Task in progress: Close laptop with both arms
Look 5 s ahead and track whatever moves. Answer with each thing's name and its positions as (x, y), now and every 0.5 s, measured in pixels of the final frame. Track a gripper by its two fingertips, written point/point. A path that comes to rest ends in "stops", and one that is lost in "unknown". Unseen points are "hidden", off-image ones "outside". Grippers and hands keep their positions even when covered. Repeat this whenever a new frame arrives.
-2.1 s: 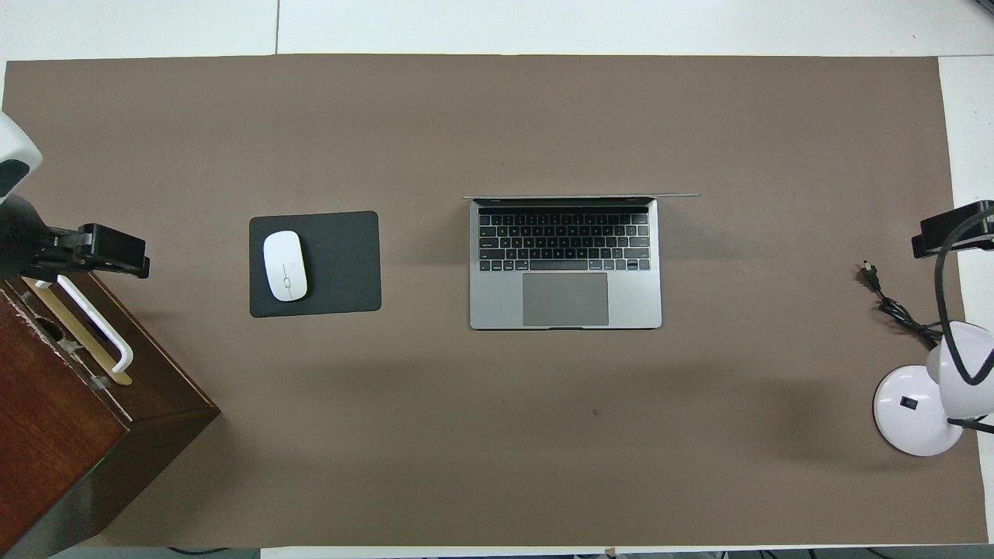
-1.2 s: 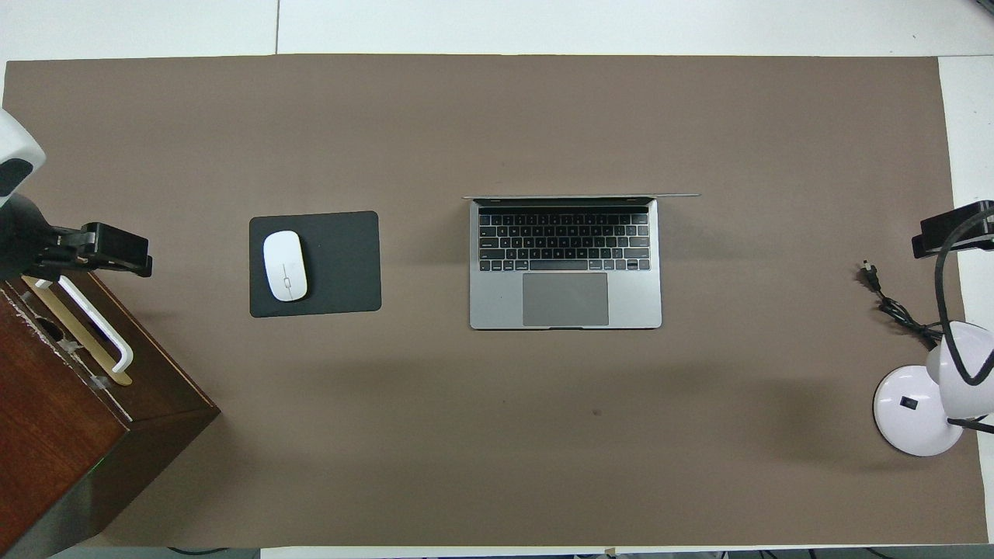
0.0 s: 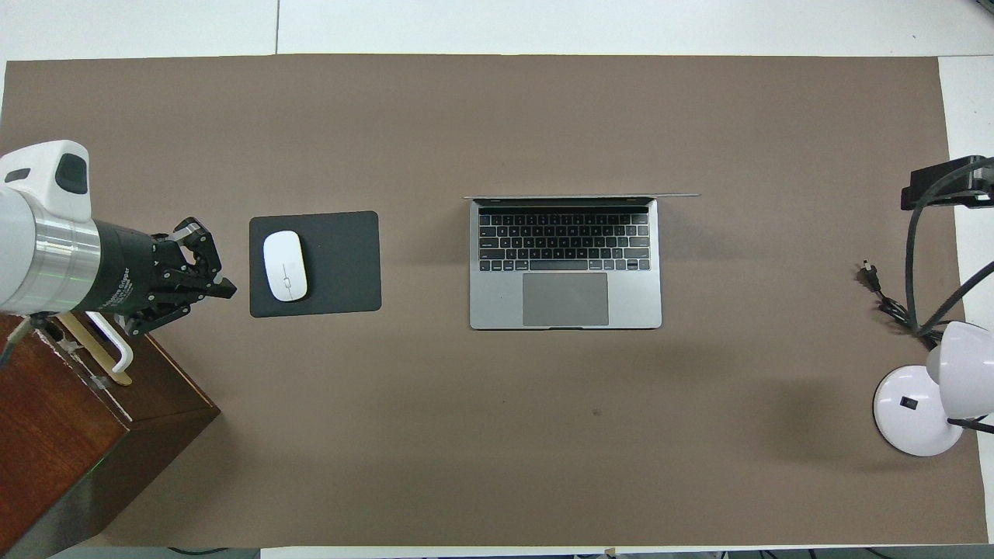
robot's left gripper: (226, 285)/(225, 286) (272, 291)/(272, 291) (332, 307)/(332, 308) (387, 293)/(387, 293) (438, 301)/(438, 302) (467, 311)/(467, 311) (480, 308)/(481, 308) (488, 310)/(489, 311) stops
robot's right gripper: outside/(909, 198) (984, 189)/(902, 185) (967, 147)/(889, 143) (903, 111)/(831, 104) (807, 86)/(792, 84) (720, 94)/(719, 94) (654, 114)/(653, 114) (622, 138)/(622, 138) (606, 169)/(605, 169) (599, 187)/(599, 187) (598, 208)/(597, 208)

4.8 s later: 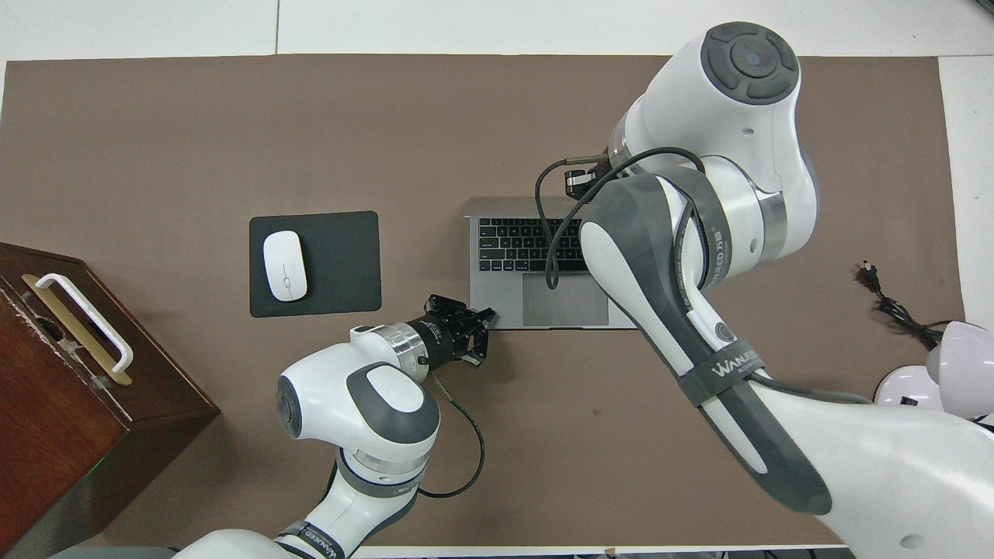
robot's right gripper: (596, 200)/(595, 200) (594, 224)/(594, 224) (596, 244)/(596, 244) (600, 259)/(599, 259) (604, 272)/(603, 272) (607, 284)/(607, 284) (610, 292)/(609, 292) (610, 296)/(609, 296) stops

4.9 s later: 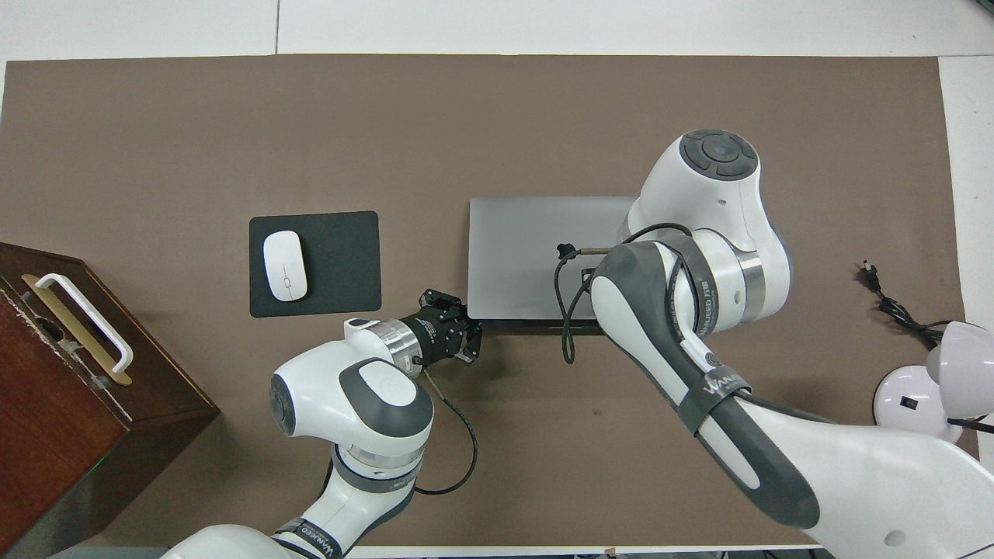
robot's left gripper: (483, 305)/(483, 306) (483, 305)/(483, 306) (483, 305)/(483, 306) (483, 306)/(483, 306) (483, 306)/(483, 306) (483, 306)/(483, 306) (483, 306)/(483, 306) (483, 306)/(483, 306) (481, 304)/(481, 304) (466, 295)/(467, 295) (461, 287)/(461, 288)
robot's right gripper: (611, 302)/(610, 302) (611, 304)/(611, 304) (611, 304)/(611, 304) (611, 307)/(611, 307) (611, 309)/(611, 309) (611, 310)/(611, 310) (612, 310)/(611, 310) (613, 305)/(612, 305) (618, 302)/(617, 302) (627, 293)/(626, 293) (660, 269)/(659, 269)

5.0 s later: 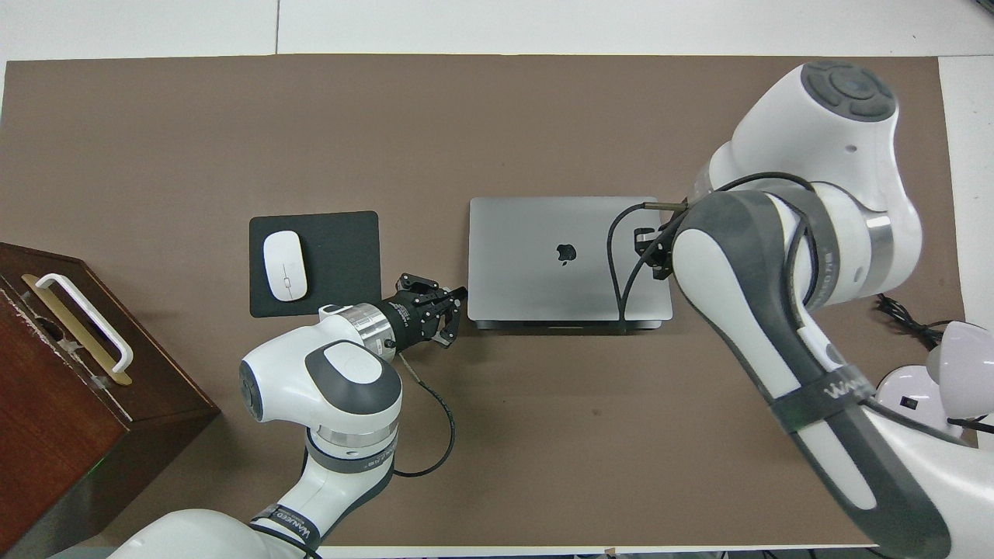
robot's left gripper: (461, 288)/(462, 288) (453, 280)/(453, 280) (409, 242)/(409, 243) (371, 191)/(371, 192) (351, 172)/(351, 173) (276, 148)/(276, 149) (242, 168)/(242, 169) (213, 249)/(212, 249) (196, 312)/(196, 312) (207, 289)/(159, 309) (188, 272)/(115, 285)
robot's right gripper: (656, 271)/(655, 271) (753, 234)/(752, 234) (857, 207)/(857, 207) (926, 201)/(904, 204) (973, 191)/(903, 201) outside/(945, 202) outside/(963, 213) outside/(962, 213) outside/(961, 212) outside/(955, 239) outside/(953, 242)

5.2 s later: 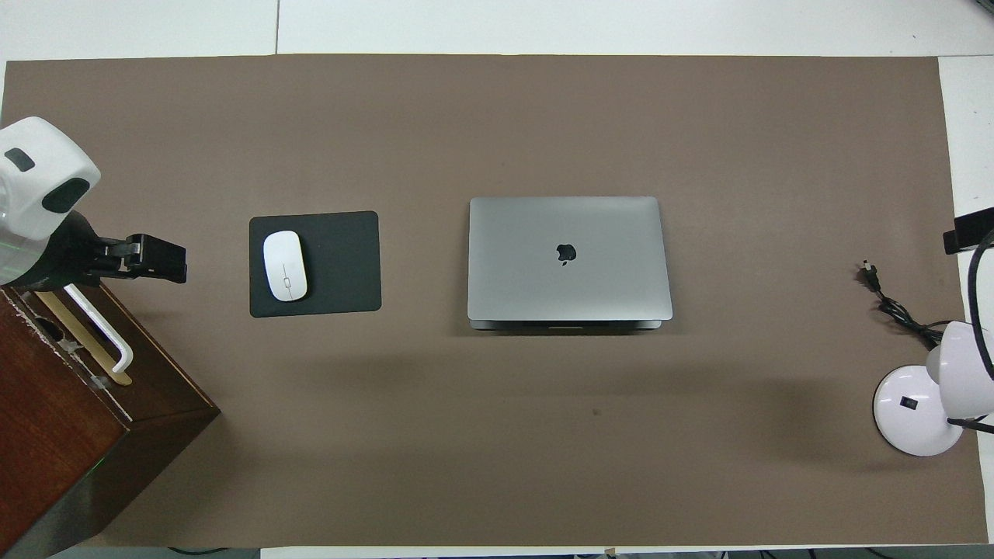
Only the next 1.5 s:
robot's left gripper: (177, 272)/(96, 277) (182, 272)/(101, 276) (177, 257)/(96, 261) (185, 253)/(106, 257)
robot's right gripper: outside/(953, 242) outside/(951, 242) outside/(947, 242) outside/(933, 238)

